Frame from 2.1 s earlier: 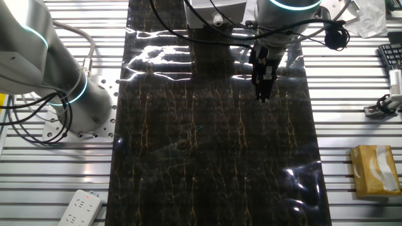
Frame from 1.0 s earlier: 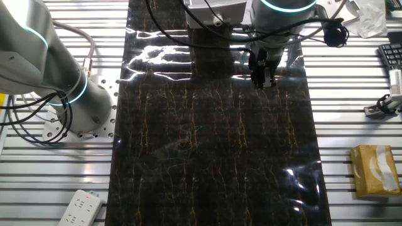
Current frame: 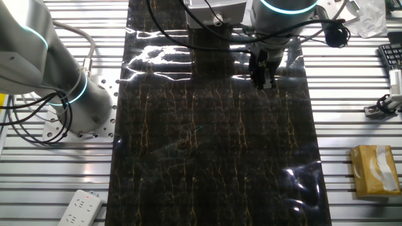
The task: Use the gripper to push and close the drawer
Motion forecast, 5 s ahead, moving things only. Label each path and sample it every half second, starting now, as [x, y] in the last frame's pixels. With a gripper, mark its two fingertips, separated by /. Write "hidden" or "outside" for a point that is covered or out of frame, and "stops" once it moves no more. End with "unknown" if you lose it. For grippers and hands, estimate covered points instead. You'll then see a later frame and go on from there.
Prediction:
gripper: [256, 85]/[256, 85] [255, 87]/[255, 87] [256, 87]/[256, 87] [256, 87]/[256, 87] [256, 87]/[256, 87] [255, 86]/[255, 86] [254, 86]/[254, 86] [255, 86]/[255, 86] [255, 86]/[255, 86] [251, 82]/[251, 82] [248, 71]/[248, 71]

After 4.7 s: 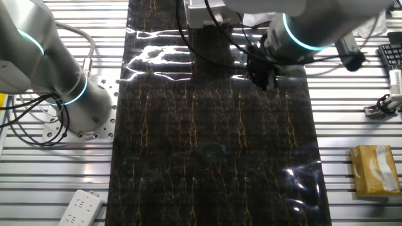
gripper: [250, 78]/[250, 78] [248, 65]/[248, 65] [246, 46]/[246, 46] [242, 30]/[242, 30] [241, 28]/[241, 28] [241, 28]/[241, 28] [241, 28]/[241, 28] [241, 28]/[241, 28] [241, 28]/[241, 28] [240, 28]/[240, 28] [235, 28]/[235, 28]

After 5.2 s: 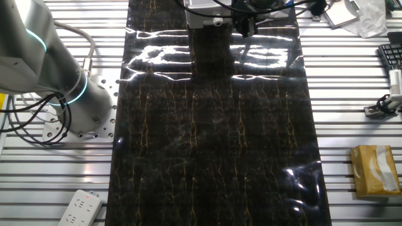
gray drawer with white knob: [215, 11] [215, 10] [215, 8] [213, 4] [211, 1] stops
gripper: [234, 28]/[234, 28] [230, 28]/[230, 28] [227, 21]/[227, 21] [223, 13]/[223, 13] [220, 1]/[220, 1] outside [220, 1]/[220, 1] [221, 5]/[221, 5] [221, 7]/[221, 7] stops

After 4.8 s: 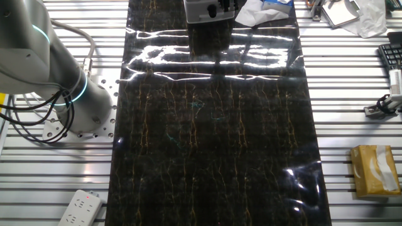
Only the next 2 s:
gripper: [222, 8]/[222, 8] [225, 14]/[225, 14] [231, 29]/[231, 29] stops

